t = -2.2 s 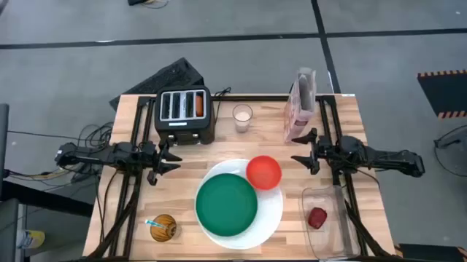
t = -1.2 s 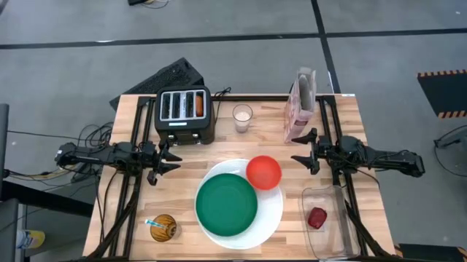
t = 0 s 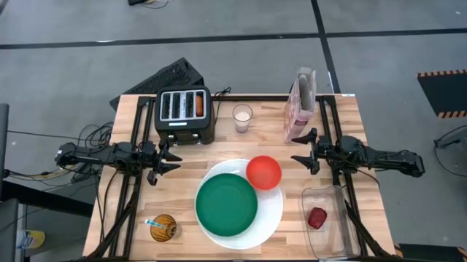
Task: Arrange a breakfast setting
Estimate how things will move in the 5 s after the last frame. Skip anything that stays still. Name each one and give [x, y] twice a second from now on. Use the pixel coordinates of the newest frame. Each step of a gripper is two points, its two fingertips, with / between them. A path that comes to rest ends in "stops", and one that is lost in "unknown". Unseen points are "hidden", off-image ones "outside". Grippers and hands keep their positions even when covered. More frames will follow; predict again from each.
robot's right gripper: [291, 157]/[291, 141] [291, 157]/[291, 141] [293, 154]/[291, 141] [299, 147]/[294, 138] [321, 137]/[311, 126] [317, 129]/[315, 119] [306, 141]/[312, 139] [299, 144]/[309, 144] [291, 147]/[303, 145] [291, 143]/[305, 142] [287, 139]/[305, 138]

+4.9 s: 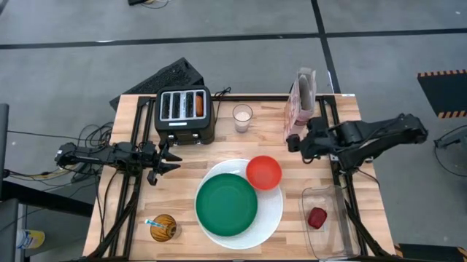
pink cereal bag: [300, 106] [300, 106] [300, 106] [300, 106] [300, 106] [300, 105] [301, 103] [301, 98] [301, 95] stops
robot's right gripper: [287, 140]/[304, 139] [286, 135]/[306, 134] [288, 140]/[307, 139] [287, 141]/[305, 140] [284, 134]/[302, 134] [285, 130]/[303, 131] [288, 122]/[306, 124] [288, 117]/[305, 120] [290, 117]/[302, 120] stops

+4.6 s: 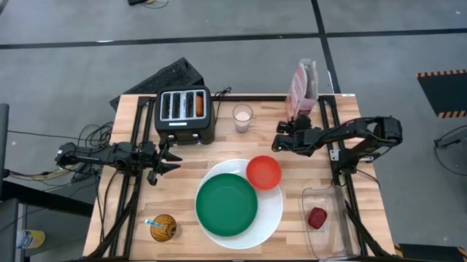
pink cereal bag: [302, 95] [298, 93] [294, 93] [290, 94] [290, 97] [291, 103] [292, 117] [294, 133] stops
robot's right gripper: [292, 119]/[300, 120] [291, 119]/[299, 119] [290, 120]/[297, 119] [292, 122]/[299, 120] [301, 119]/[308, 115] [313, 119]/[319, 112] [324, 127]/[326, 118] [326, 132]/[325, 123] [322, 127]/[319, 119] [317, 125]/[314, 118] [313, 120]/[309, 115]

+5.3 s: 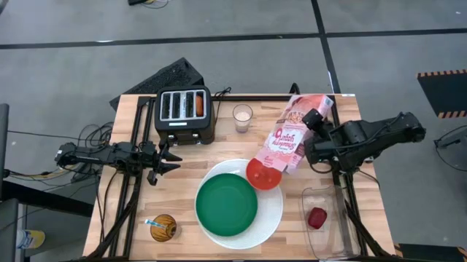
robot's right gripper: [312, 120]/[307, 115] [310, 120]/[305, 116] [309, 120]/[303, 116] [308, 120]/[303, 117] [308, 121]/[303, 117] [308, 120]/[303, 117] [308, 122]/[303, 118] [308, 121]/[303, 118] [311, 121]/[306, 117] [319, 120]/[315, 114] [324, 119]/[322, 111]

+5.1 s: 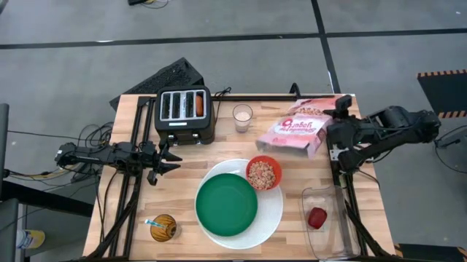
pink cereal bag: [301, 126] [304, 92] [322, 65] [316, 66] [315, 77] [311, 90] [306, 100] [303, 106] stops
robot's right gripper: [324, 119]/[324, 110] [320, 111]/[326, 102] [320, 98]/[329, 94] [310, 99]/[319, 97] [305, 107]/[314, 107] [300, 115]/[308, 116] [298, 124]/[306, 124] [295, 128]/[303, 128] [291, 131]/[303, 131] [287, 135]/[303, 133] [293, 140]/[308, 137]

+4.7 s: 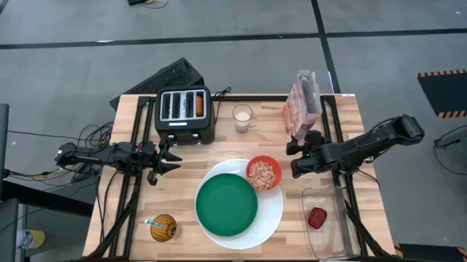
red apple: [317, 218] [317, 218] [317, 218] [317, 218] [317, 218] [317, 218] [317, 218] [320, 219] [325, 218] [302, 205] [272, 189]
robot's right gripper: [291, 135]/[307, 133] [294, 145]/[308, 139] [309, 180]/[311, 163] [324, 205]/[314, 187] [324, 216]/[312, 200] [327, 229]/[313, 213] [324, 227]/[310, 213] [324, 227]/[313, 215] [332, 228]/[320, 214] [300, 218]/[292, 199] [262, 202]/[261, 183]

